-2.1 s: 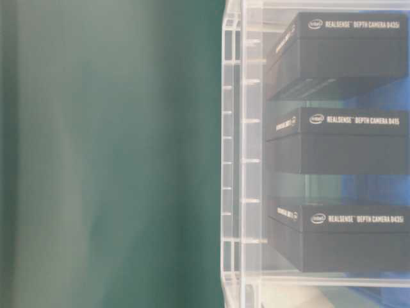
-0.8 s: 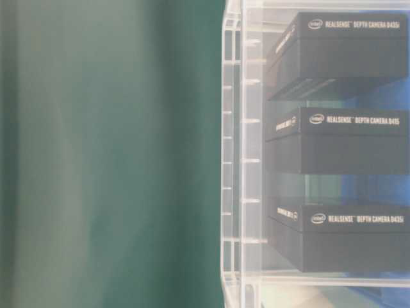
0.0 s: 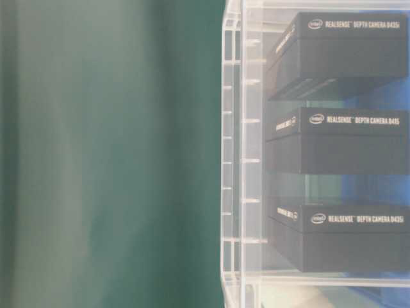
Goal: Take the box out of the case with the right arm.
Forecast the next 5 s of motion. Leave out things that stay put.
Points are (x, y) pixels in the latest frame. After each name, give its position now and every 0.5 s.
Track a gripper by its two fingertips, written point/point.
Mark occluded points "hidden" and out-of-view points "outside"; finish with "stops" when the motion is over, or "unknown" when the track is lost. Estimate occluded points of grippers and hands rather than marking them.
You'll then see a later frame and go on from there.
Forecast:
robot's right gripper: outside outside outside outside outside outside outside outside (178, 132)/(185, 58) (174, 186)/(184, 112) (175, 184)/(184, 110)

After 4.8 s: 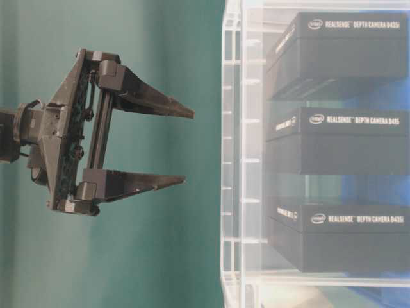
black RealSense D415 box: (340, 141) (340, 141) (340, 141) (340, 141) (340, 141) (340, 141) (340, 141) (340, 141) (340, 140) (337, 143) (279, 140)
robot's right gripper: (175, 185)/(184, 110) (175, 184)/(184, 110) (174, 184)/(183, 110) (174, 184)/(184, 110) (181, 185)/(189, 111) (244, 185)/(250, 112) (289, 180)/(291, 108) (309, 186)/(311, 115) (311, 175)/(315, 122) (310, 176)/(314, 123) (261, 171)/(261, 117)

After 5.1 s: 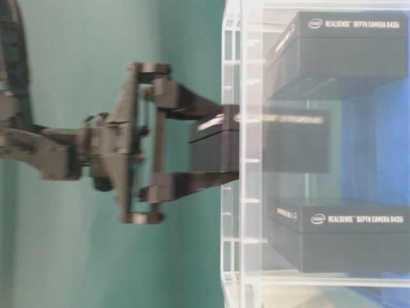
black RealSense D415 box: (262, 139) (163, 136) (133, 135) (134, 135) (134, 135) (134, 135) (133, 132) (130, 128) (114, 111) (88, 85) (86, 79)
robot's right gripper: (238, 173)/(239, 118) (141, 168)/(142, 113) (112, 167)/(114, 111) (112, 167)/(114, 111) (112, 167)/(114, 111) (112, 167)/(114, 111) (112, 167)/(114, 111) (110, 165)/(112, 107) (91, 167)/(93, 93) (59, 155)/(63, 55) (53, 150)/(58, 47)

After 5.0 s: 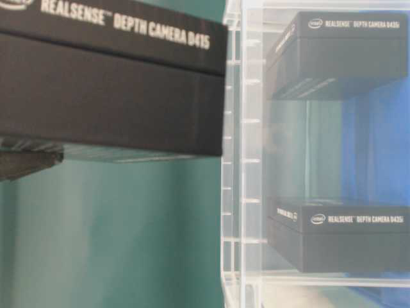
black RealSense D415 box: (86, 79) (278, 90) (364, 99) (402, 101) (404, 131) stops
robot's right gripper: (54, 150)/(58, 47) (192, 171)/(190, 64) outside outside outside (392, 187)/(397, 30) (241, 167)/(238, 24) (234, 120)/outside outside outside outside

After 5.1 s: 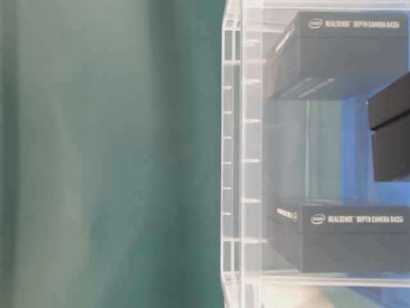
robot's right gripper: outside outside outside outside (188, 28)/outside (188, 166)/(198, 91) (190, 256)/(206, 180) (201, 279)/(217, 201) (202, 276)/(218, 198) stops

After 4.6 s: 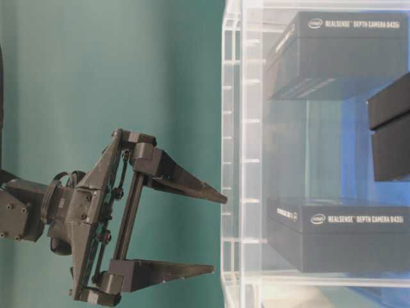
black RealSense D435i box: (340, 235) (340, 235) (340, 235) (340, 235) (340, 235) (340, 235) (340, 235) (340, 235) (339, 237) (339, 234) (309, 230)
robot's right gripper: (201, 275)/(217, 195) (201, 275)/(217, 195) (201, 275)/(217, 195) (201, 275)/(216, 195) (201, 275)/(217, 195) (209, 274)/(222, 195) (241, 264)/(249, 188) (280, 264)/(287, 190) (297, 271)/(304, 196) (304, 254)/(309, 196) (303, 254)/(308, 196)

